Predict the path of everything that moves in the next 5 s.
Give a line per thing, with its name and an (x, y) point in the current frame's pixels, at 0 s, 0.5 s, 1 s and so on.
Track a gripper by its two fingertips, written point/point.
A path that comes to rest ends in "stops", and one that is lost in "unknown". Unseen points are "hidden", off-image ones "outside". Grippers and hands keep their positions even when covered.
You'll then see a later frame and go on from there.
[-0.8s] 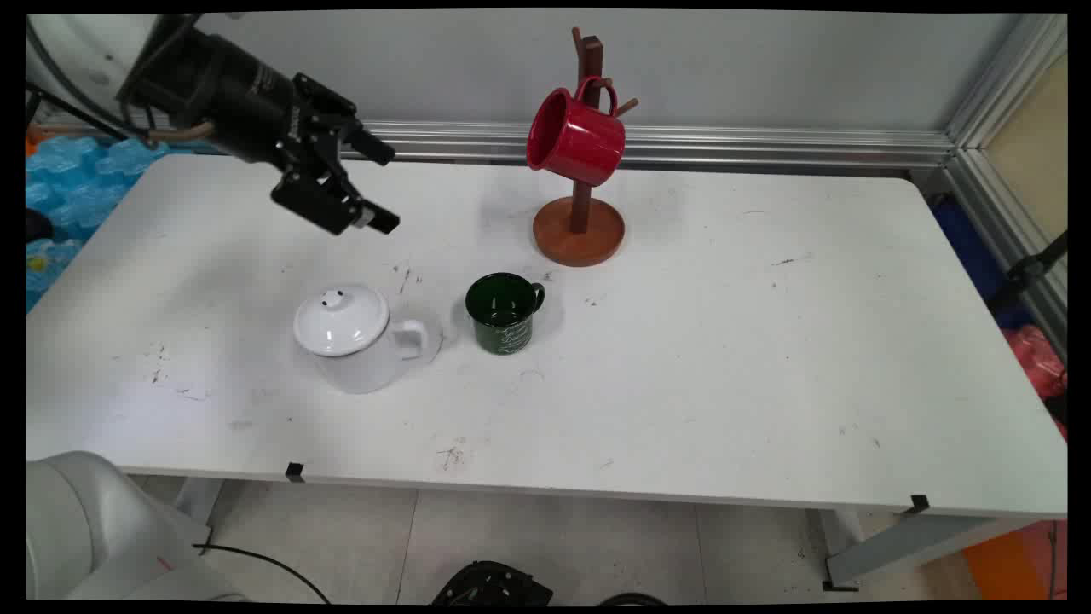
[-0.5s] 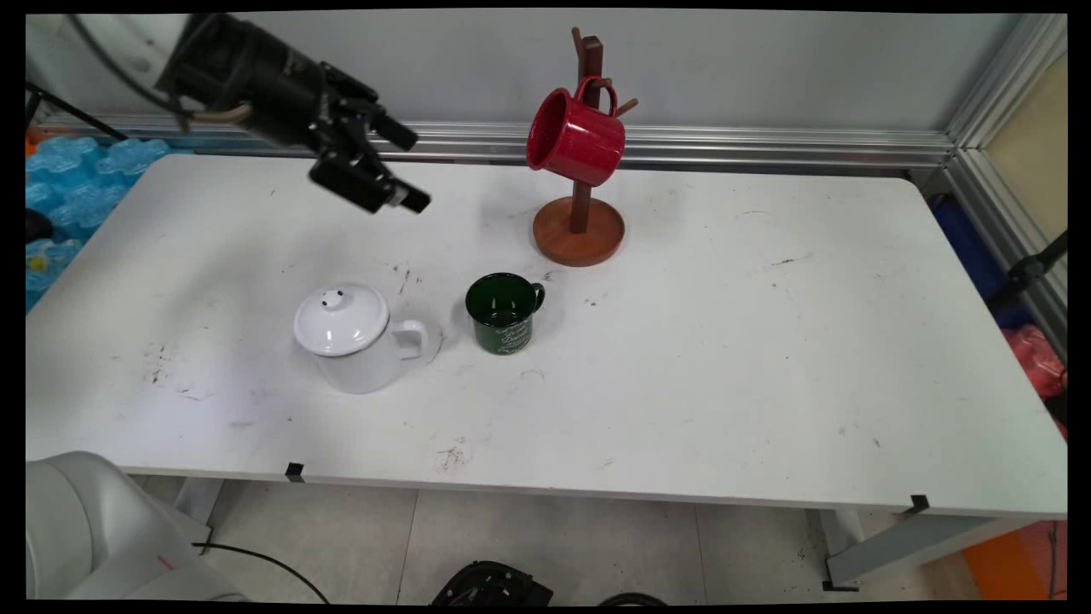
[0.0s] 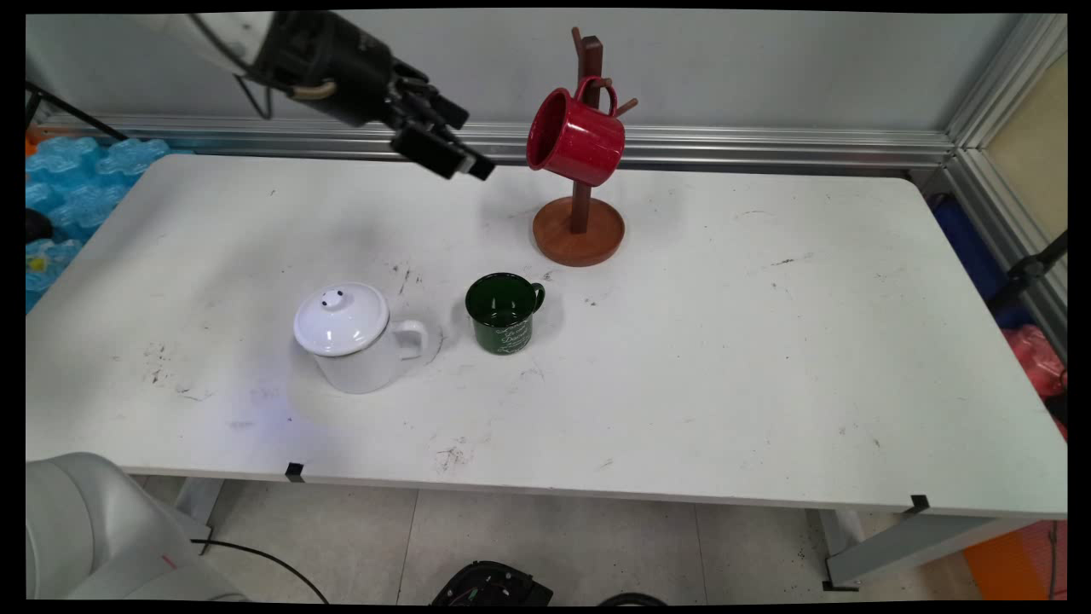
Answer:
red mug: (576, 135) (576, 135) (576, 135) (576, 135) (576, 135) (579, 135) (583, 132) (594, 121) (603, 116) (604, 120) (585, 123)
black robot gripper: (491, 171)/(465, 118) (539, 161)/(507, 118) (582, 159)/(547, 122) (613, 163)/(575, 128) (620, 166)/(583, 132) (615, 162)/(593, 142) (612, 156)/(602, 146) (625, 146)/(614, 136) (635, 143)/(623, 132) (637, 148)/(625, 137) (616, 153)/(605, 141)

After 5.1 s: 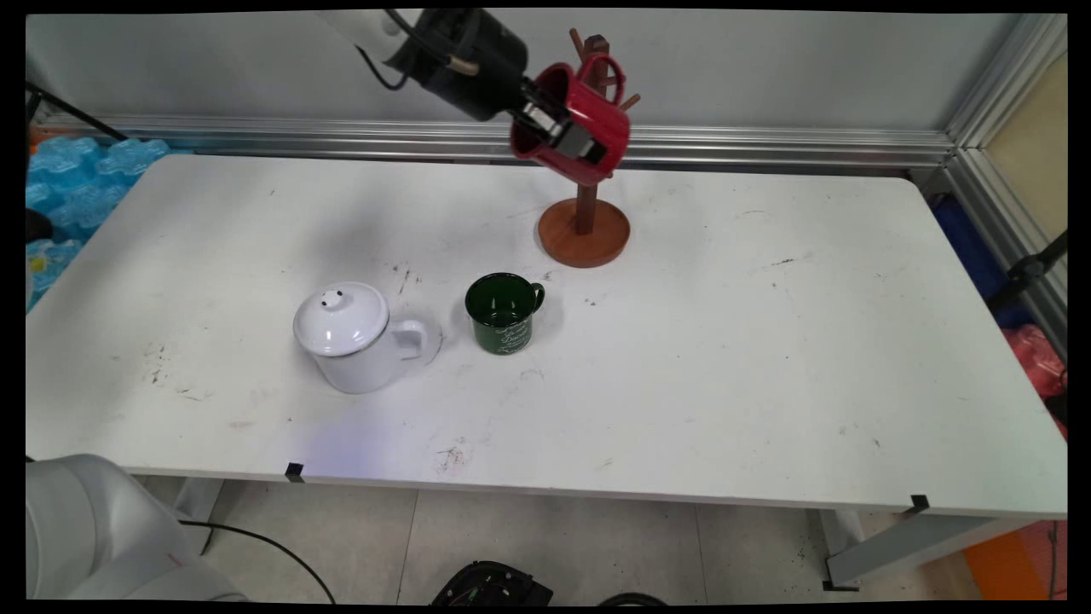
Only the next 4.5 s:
red mug: (571, 123) (506, 130) (462, 131) (441, 138) (434, 160) (435, 187) (439, 205) (440, 214) (440, 219) (443, 222)
black robot gripper: (602, 153)/(592, 142) (534, 165)/(526, 153) (489, 166)/(482, 155) (466, 172)/(460, 162) (453, 194)/(450, 184) (449, 219)/(448, 209) (451, 234)/(450, 224) (452, 242)/(451, 232) (452, 246)/(450, 236) (455, 254)/(449, 230)

